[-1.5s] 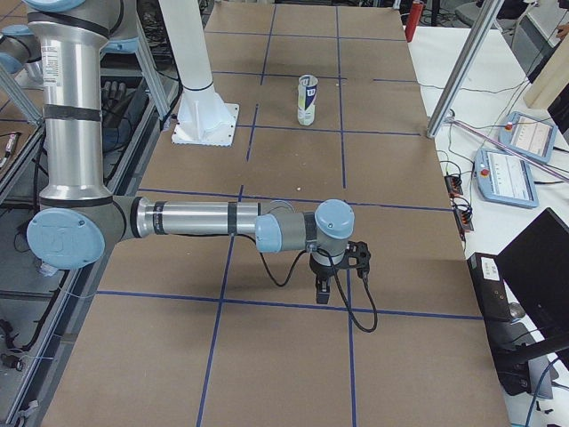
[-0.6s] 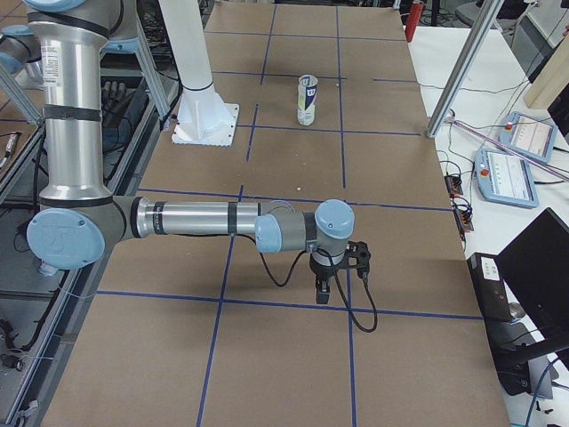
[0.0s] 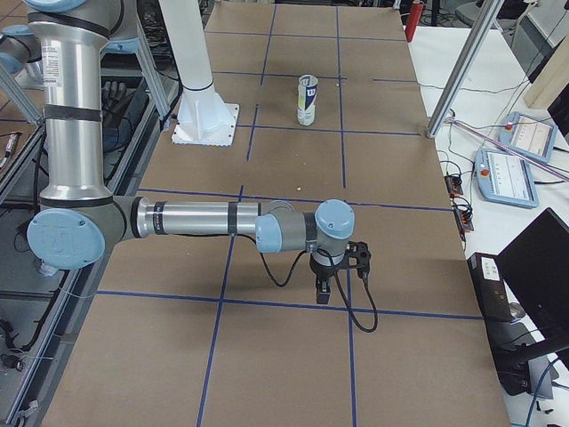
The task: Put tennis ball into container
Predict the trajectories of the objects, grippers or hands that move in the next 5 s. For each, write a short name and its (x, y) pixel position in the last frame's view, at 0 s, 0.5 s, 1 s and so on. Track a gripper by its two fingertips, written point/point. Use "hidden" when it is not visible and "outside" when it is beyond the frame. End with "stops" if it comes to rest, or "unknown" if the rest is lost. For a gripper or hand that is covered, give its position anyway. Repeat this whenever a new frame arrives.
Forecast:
left gripper: outside outside outside (320, 58)/(319, 49) (316, 69)/(314, 59) (312, 80)/(310, 70) (310, 84)/(308, 76) (309, 86)/(307, 79) (309, 82)/(307, 76) (313, 59)/(310, 52) (314, 40)/(312, 34)

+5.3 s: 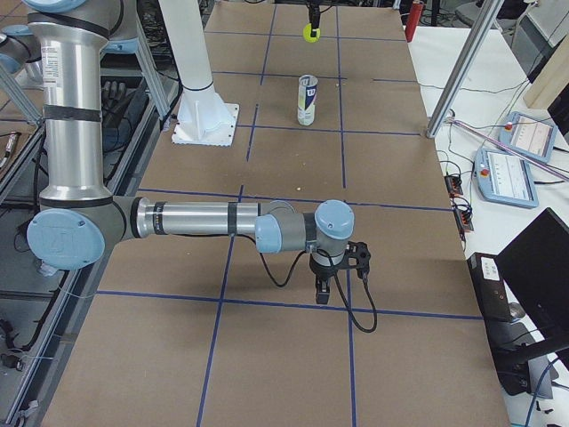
yellow tennis ball: (311, 33) (311, 59) (310, 69) (309, 78) (308, 85) stops
left gripper: (314, 36)/(311, 30) (315, 61)/(312, 54) (314, 66)/(311, 58) (313, 69)/(310, 60) (313, 69)/(311, 59) (324, 49)/(320, 41) (332, 27)/(331, 20) outside outside outside outside

